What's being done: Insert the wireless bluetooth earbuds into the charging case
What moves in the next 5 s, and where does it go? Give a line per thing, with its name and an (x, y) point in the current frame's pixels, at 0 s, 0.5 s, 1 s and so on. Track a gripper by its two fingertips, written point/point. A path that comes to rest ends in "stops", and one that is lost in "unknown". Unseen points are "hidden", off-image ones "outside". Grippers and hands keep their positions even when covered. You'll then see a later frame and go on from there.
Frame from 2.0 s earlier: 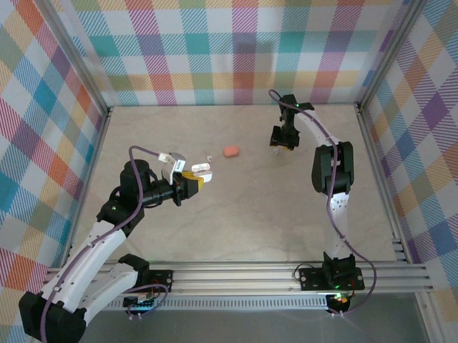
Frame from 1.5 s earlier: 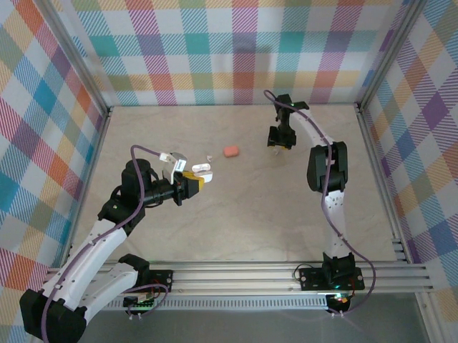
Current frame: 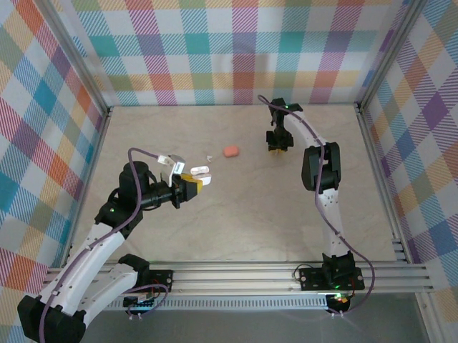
white charging case: (201, 176) (200, 179) (204, 177) (210, 174) (212, 173) (212, 172) (212, 172) (212, 172) (210, 171) stops
white earbud: (276, 151) (276, 152) hidden hidden (221, 159) (217, 164) (215, 165) (213, 166) (210, 165) stops
robot's left gripper: (199, 181)/(202, 183) (198, 184)/(201, 186) (203, 183)/(205, 185) (208, 179)/(210, 181) (211, 177)/(213, 179) (211, 177)/(213, 178) (211, 176)/(213, 178) (210, 176)/(212, 178) (209, 176)/(211, 178) (208, 173)/(211, 175) (209, 172)/(211, 174)
robot's right gripper: (273, 151)/(278, 151) (272, 153)/(276, 153) (247, 156)/(251, 154) (232, 156)/(236, 154) (223, 161)/(225, 158) (219, 164)/(222, 162) (216, 168)/(219, 165) (213, 171)/(217, 166) (208, 174)/(212, 167) (207, 171)/(214, 164) (208, 162)/(215, 156)

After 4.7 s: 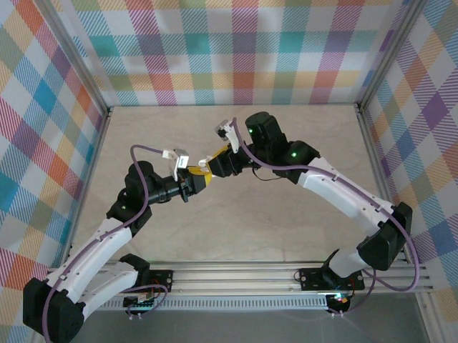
white earbud: (207, 163) (210, 163) (211, 164) (215, 167) hidden hidden hidden hidden hidden (227, 164) (246, 175)
robot's right gripper: (207, 165)/(214, 158) (212, 163)/(218, 158) (214, 164)/(222, 159) (215, 161)/(225, 157) (215, 165)/(224, 162) (211, 169)/(221, 165) (212, 168)/(219, 166) (214, 164)/(217, 163) (215, 164)/(218, 164) (230, 154)/(232, 155) (264, 171)/(266, 172)

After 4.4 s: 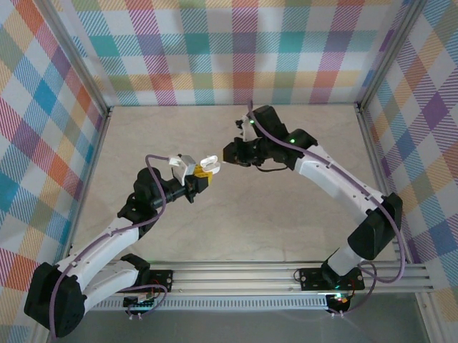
white charging case: (210, 165) (206, 167) (203, 168) (202, 169) (201, 169) (200, 169) (199, 169) (198, 170) (198, 172) (205, 179) (213, 179)
white earbud: (223, 161) (242, 173) (260, 184) (264, 187) (264, 187) (261, 188) (258, 189) (256, 188) (254, 187) hidden (245, 158)
robot's left gripper: (208, 170)/(211, 173) (200, 169)/(203, 172) (200, 173)/(203, 175) (200, 174)/(203, 176) (199, 173)/(203, 176) (198, 174)/(202, 176) (197, 174)/(200, 177) (197, 175)/(200, 177) (196, 177)/(199, 180) (202, 182)/(204, 185) (211, 183)/(213, 186)
robot's right gripper: (224, 157)/(226, 158) (261, 161)/(263, 162) (262, 185)/(266, 187) (262, 174)/(270, 179) (271, 183)/(274, 185) (261, 187)/(264, 188) (255, 187)/(259, 189) (256, 185)/(262, 188) (254, 184)/(258, 186) (254, 179)/(257, 180) (251, 152)/(253, 151)

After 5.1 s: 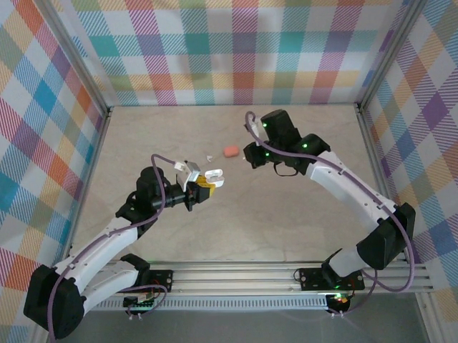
white charging case: (214, 179) (216, 178) (216, 178) (217, 179) (216, 179) (215, 179) (211, 175) (197, 174) (182, 196) (176, 202) (173, 205)
white earbud: (245, 158) (227, 168) hidden hidden hidden hidden (213, 172) (200, 171) (185, 193) (178, 199) (175, 202)
robot's left gripper: (212, 182)/(214, 185) (214, 182)/(216, 184) (214, 182)/(216, 185) (215, 182)/(216, 185) (215, 181)/(216, 185) (214, 183)/(215, 186) (211, 180)/(213, 183) (195, 179)/(198, 182) (182, 202)/(185, 203) (174, 209)/(177, 209) (173, 209)/(176, 210)
robot's right gripper: (246, 153)/(248, 152) (225, 163)/(227, 162) (222, 170)/(223, 168) (224, 175)/(225, 173) (223, 176)/(224, 174) (222, 181)/(224, 173) (221, 184)/(224, 173) (221, 160)/(229, 149) (203, 155)/(214, 150) (207, 168)/(217, 165) (204, 161)/(215, 157)

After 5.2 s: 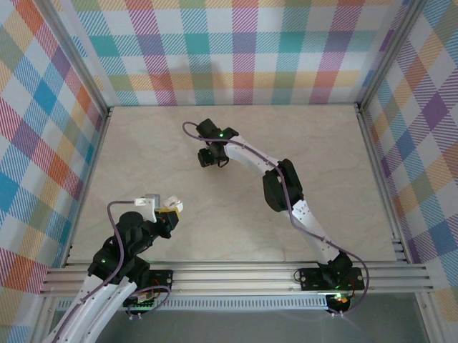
white charging case: (173, 205) (175, 205) (174, 204) (175, 204) (183, 201) (192, 186) (201, 169) (210, 161) (210, 159) (207, 161) (201, 164)
white earbud: (175, 202) (177, 202) (176, 201) (177, 201) (185, 198) (195, 183) (204, 167) (213, 158) hidden hidden (204, 161)
robot's left gripper: (173, 210)/(177, 210) (175, 210)/(178, 210) (175, 209)/(178, 209) (174, 209)/(177, 209) (184, 206)/(187, 207) (191, 191)/(194, 193) (202, 176)/(205, 179) (210, 166)/(213, 169) (212, 164)/(215, 166) (212, 164)/(215, 166) (201, 169)/(205, 171)
robot's right gripper: (205, 162)/(215, 158) (203, 159)/(213, 156) (204, 158)/(212, 155) (208, 158)/(212, 156) (219, 169)/(223, 168) (226, 154)/(230, 153) (229, 144)/(232, 144) (219, 145)/(221, 143) (210, 146)/(212, 144) (203, 152)/(205, 150) (226, 136)/(229, 135)

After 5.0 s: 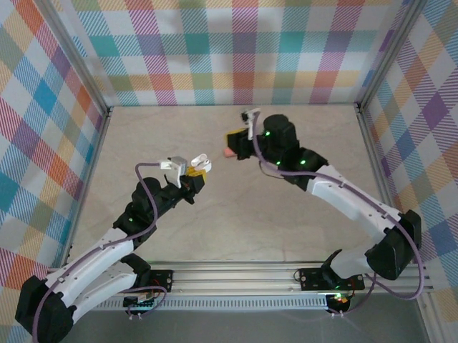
white charging case: (201, 164) (197, 171) (196, 171) (198, 173) (204, 175) (203, 174) (202, 174) (201, 174) (201, 175) (206, 175) (219, 174)
white earbud: (204, 161) (200, 169) (199, 169) (201, 170) (207, 173) (206, 172) (204, 172) (204, 172) (204, 173) (209, 173) (222, 172)
white earbud: hidden hidden (261, 197) (260, 196) (260, 196) (258, 197) (257, 197) (256, 195) (255, 191) (254, 188) (253, 188)
robot's left gripper: (201, 170)/(204, 171) (197, 177)/(200, 179) (196, 178)/(200, 179) (198, 179)/(201, 180) (204, 181)/(207, 182) (203, 180)/(206, 182) (201, 180)/(204, 182) (200, 180)/(203, 182) (200, 180)/(203, 182) (201, 181)/(204, 183) (219, 178)/(221, 181)
robot's right gripper: (227, 135)/(230, 134) (264, 186)/(266, 186) (259, 192)/(266, 194) (262, 187)/(268, 190) (261, 192)/(268, 197) (257, 193)/(264, 199) (258, 194)/(264, 198) (259, 189)/(263, 191) (252, 185)/(257, 185) (252, 187)/(260, 186) (251, 181)/(260, 183)

